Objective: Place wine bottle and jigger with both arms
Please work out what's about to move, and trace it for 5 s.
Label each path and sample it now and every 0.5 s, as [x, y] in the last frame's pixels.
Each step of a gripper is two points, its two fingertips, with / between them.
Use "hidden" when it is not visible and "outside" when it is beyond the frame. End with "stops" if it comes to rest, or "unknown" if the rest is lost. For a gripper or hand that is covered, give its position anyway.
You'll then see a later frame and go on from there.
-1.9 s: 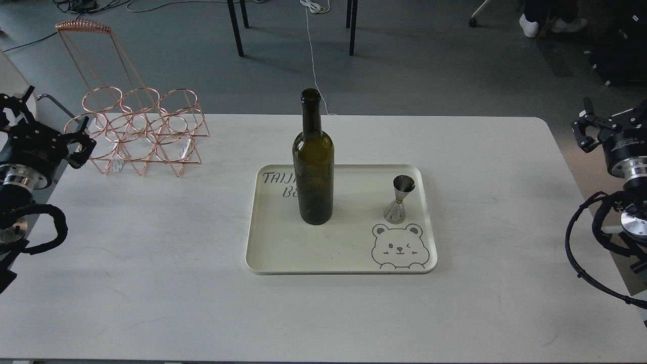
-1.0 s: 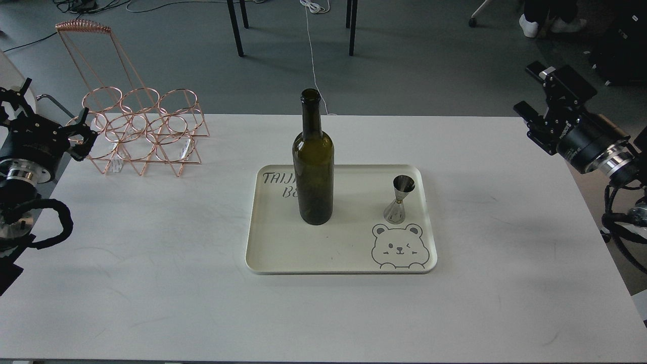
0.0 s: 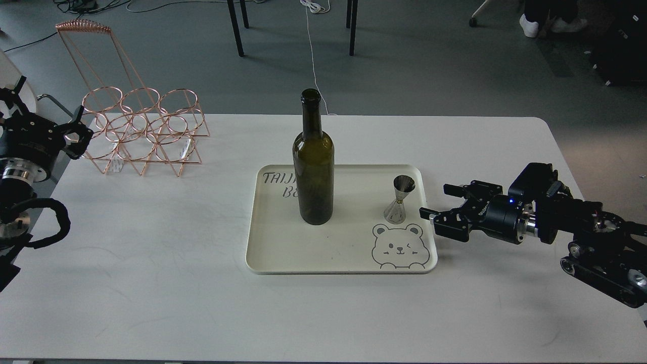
steel jigger: [399, 199] [399, 199] [396, 201] [421, 171] [493, 183] [534, 195] [532, 204] [529, 206] stops
robot's left gripper: [20, 81]/[75, 105] [7, 85]/[62, 109] [1, 82]/[58, 106] outside/[51, 103] outside/[52, 102] outside/[55, 95] outside/[53, 94] outside/[34, 88] outside/[22, 82] outside/[65, 49] [200, 88]/[177, 93]
robot's right gripper: [419, 213]/[438, 195] [388, 207]/[403, 193] [384, 202]/[386, 201] [408, 165]/[409, 164] [498, 154]/[500, 153] [518, 180]/[523, 179] [514, 188]/[527, 184] [510, 204]/[528, 199] [566, 196]/[602, 191] [607, 81]/[628, 103] [623, 22]/[610, 63]

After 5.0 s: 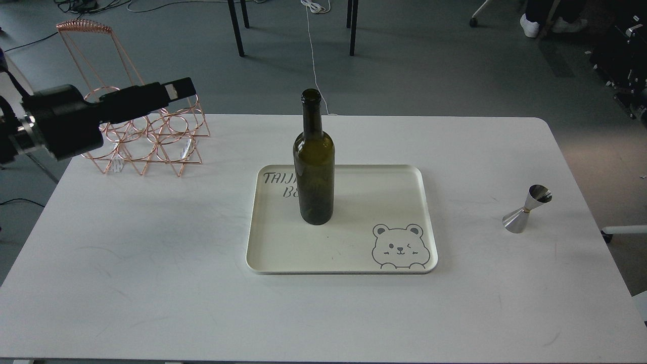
dark green wine bottle: [313, 165] [313, 165] [313, 165] [314, 166] [319, 149] [197, 63] [142, 62] [145, 77] [156, 97] [157, 108] [156, 112]
robot's left gripper: [204, 91]/[180, 94] [308, 143]/[280, 110] [323, 129]/[297, 104] [330, 118]/[320, 109] [334, 98]/[328, 92] outside outside [132, 1]/outside [157, 42]/[138, 36] [158, 44]/[119, 37] outside
robot's right gripper: [624, 22]/[610, 62] outside/[632, 57] outside/[640, 59] outside outside outside outside outside outside outside outside

